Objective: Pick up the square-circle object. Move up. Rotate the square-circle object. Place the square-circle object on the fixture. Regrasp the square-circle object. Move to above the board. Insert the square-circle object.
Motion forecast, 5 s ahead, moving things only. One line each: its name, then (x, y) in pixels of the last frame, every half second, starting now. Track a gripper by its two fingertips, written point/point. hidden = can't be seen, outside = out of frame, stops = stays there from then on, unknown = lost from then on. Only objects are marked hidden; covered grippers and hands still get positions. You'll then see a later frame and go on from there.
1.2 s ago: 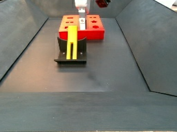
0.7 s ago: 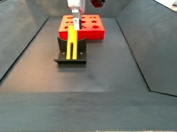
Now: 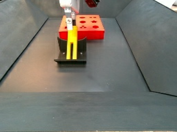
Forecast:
yellow two-pronged square-circle peg: (72, 42) (68, 30) (66, 17) (70, 11) (74, 5) hidden hidden hidden hidden hidden hidden
gripper: (74, 29)/(71, 30) (70, 22)/(68, 21) (68, 4)/(66, 2) outside outside outside outside outside outside outside outside

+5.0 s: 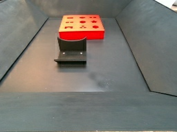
yellow two-pronged square-circle peg: hidden (100, 1) (100, 4) (96, 5) (95, 5) (96, 7) (94, 7) (94, 7) (93, 8) (93, 8) (95, 9)
gripper: outside outside outside outside outside outside outside outside outside outside outside/(95, 0)

